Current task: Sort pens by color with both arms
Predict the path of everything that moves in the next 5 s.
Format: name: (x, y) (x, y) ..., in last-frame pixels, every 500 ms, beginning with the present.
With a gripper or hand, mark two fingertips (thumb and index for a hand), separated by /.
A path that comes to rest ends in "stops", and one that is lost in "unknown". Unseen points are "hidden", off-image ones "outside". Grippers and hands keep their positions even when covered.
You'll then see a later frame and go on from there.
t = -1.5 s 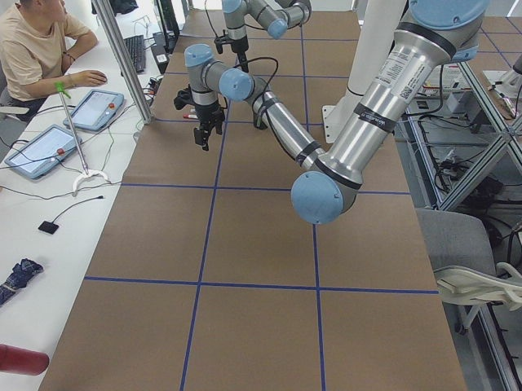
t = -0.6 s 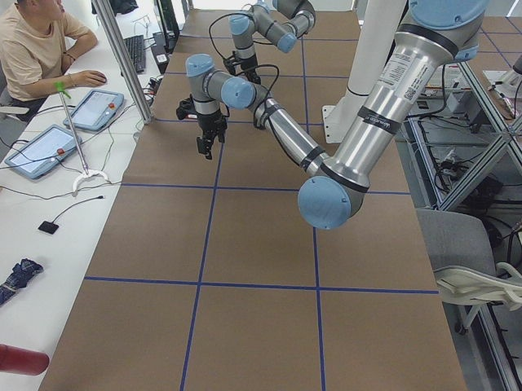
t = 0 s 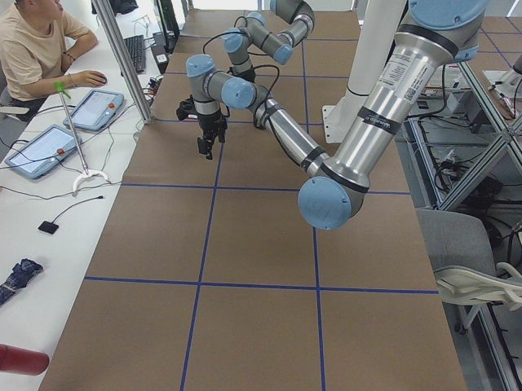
robot's right gripper: (257, 100)/(253, 96) (261, 103)/(257, 98) (262, 102)/(258, 98) (264, 103)/(260, 99) (263, 103)/(261, 100) (264, 100)/(262, 98) (268, 90)/(266, 88) (264, 74)/(262, 72) (252, 65)/(251, 63) (233, 70)/(233, 68) (214, 84)/(215, 82)

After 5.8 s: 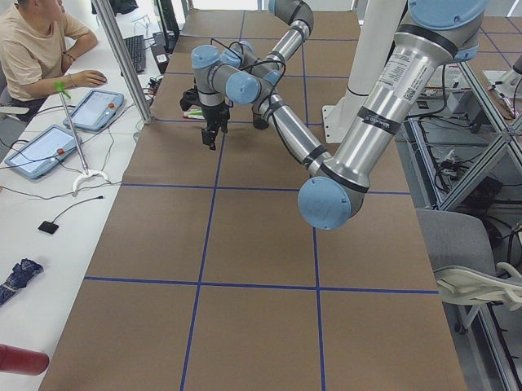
green highlighter pen: (196, 114) (194, 117) (194, 119) (194, 123) stops
robot's left gripper: (213, 149)/(224, 133) (214, 150)/(225, 134) (215, 149)/(226, 133) (215, 147)/(226, 131) (216, 144)/(226, 127) (223, 134)/(232, 117) (235, 123)/(245, 109) (244, 115)/(254, 101) (241, 109)/(254, 98) (245, 110)/(259, 103) (246, 105)/(260, 100)
robot's right gripper: (206, 113)/(207, 110) (204, 119)/(205, 117) (201, 119)/(204, 116) (199, 121)/(206, 112) (194, 113)/(200, 102) (192, 93)/(196, 82) (197, 71)/(200, 61) (202, 55)/(203, 46) (207, 44)/(207, 35) (210, 39)/(210, 31) (210, 38)/(210, 30)

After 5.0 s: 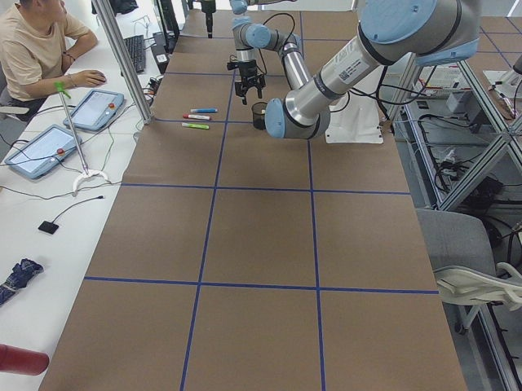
yellow highlighter pen: (261, 118) (261, 118) (261, 118) (261, 118) (261, 118) (261, 118) (261, 118) (261, 118) (260, 117) (259, 114) (252, 102)
robot's left gripper: (246, 105)/(260, 99) (252, 108)/(265, 103) (258, 110)/(270, 105) (259, 112)/(270, 108) (260, 115)/(270, 110) (261, 115)/(269, 112) (262, 116)/(269, 112) (263, 115)/(270, 112) (264, 115)/(269, 113) (265, 111)/(268, 110) (264, 101)/(267, 100)

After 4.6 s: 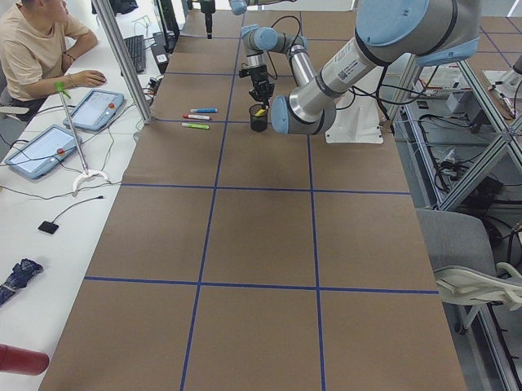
yellow highlighter pen: (259, 113) (251, 100) (243, 87) (229, 88) (214, 92) (202, 98) (195, 109) (187, 119) (182, 128) (184, 130) (186, 133)
person's right hand: (97, 75)/(106, 78) (97, 75)/(106, 78) (97, 75)/(106, 78) (97, 75)/(106, 78) (91, 69)/(100, 71) (82, 59)/(91, 60) (68, 49)/(77, 45) (54, 39)/(64, 31) (48, 34)/(58, 24) (66, 48)/(76, 43) (84, 62)/(94, 62)
robot's left gripper: (265, 110)/(267, 109) (264, 99)/(267, 98) (254, 84)/(257, 82) (241, 83)/(243, 81) (229, 88)/(230, 86) (213, 99)/(213, 96) (196, 111)/(196, 108) (190, 123)/(191, 121) (193, 131)/(194, 128) stops

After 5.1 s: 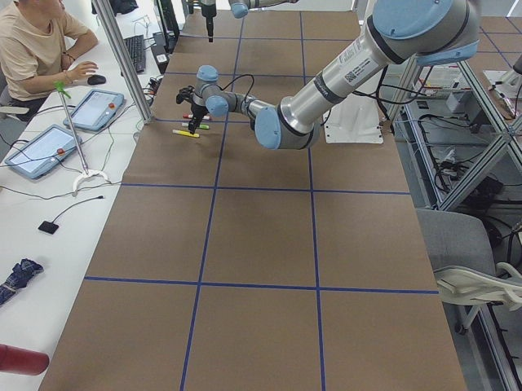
person's right hand: (88, 65)/(98, 66) (92, 70)/(101, 72) (95, 74)/(105, 77) (96, 74)/(104, 77) (95, 74)/(103, 76) (94, 73)/(102, 75) (95, 74)/(103, 76) stops
robot's left gripper: (192, 134)/(197, 128) (190, 133)/(198, 123) (185, 133)/(193, 121) (177, 145)/(186, 131) (159, 174)/(171, 158) (147, 210)/(159, 189) (147, 250)/(162, 225) (150, 273)/(162, 245) (167, 266)/(173, 237) (176, 265)/(184, 236) (176, 267)/(186, 238)
robot's right gripper: (211, 42)/(210, 34) (210, 42)/(210, 34) (210, 39)/(209, 30) (211, 25)/(209, 17) (217, 15)/(215, 7) (228, 6)/outside outside outside (234, 1)/outside (234, 3)/outside (235, 5)/outside

